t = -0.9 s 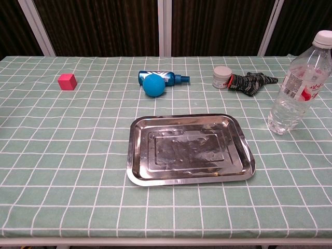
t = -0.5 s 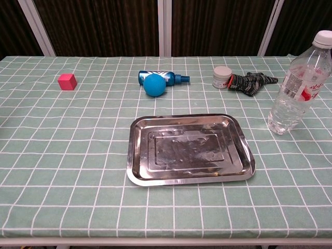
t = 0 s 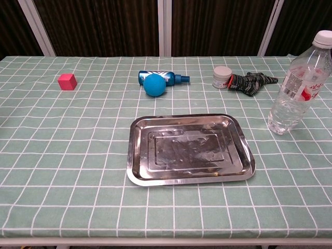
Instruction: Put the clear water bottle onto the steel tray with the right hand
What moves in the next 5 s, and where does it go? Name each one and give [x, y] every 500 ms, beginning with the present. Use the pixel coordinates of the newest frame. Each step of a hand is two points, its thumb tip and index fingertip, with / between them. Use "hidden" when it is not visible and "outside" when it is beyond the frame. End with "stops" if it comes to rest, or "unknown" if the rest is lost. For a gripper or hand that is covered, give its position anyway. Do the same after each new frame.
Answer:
clear water bottle: [300, 86] [300, 86] [295, 78] [289, 42] [299, 37] [289, 35] [310, 41] [322, 37] [318, 36] [272, 58] [211, 87]
right robot hand: outside [307, 103]/[308, 64] [272, 97]/[273, 55] [261, 57]/[267, 29] [269, 52]/[277, 30] [258, 47]/[267, 27] [282, 53]/[291, 33] [296, 46]/[307, 25] [290, 47]/[300, 26] [243, 73]/[250, 51] [185, 107]/[191, 84]

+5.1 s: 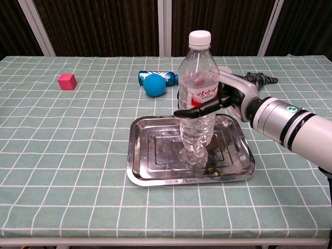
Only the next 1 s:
clear water bottle: [198, 93] [200, 107] [201, 110]
right robot hand: [174, 114]/[179, 91] [190, 135]/[189, 93] [292, 129]/[264, 79]

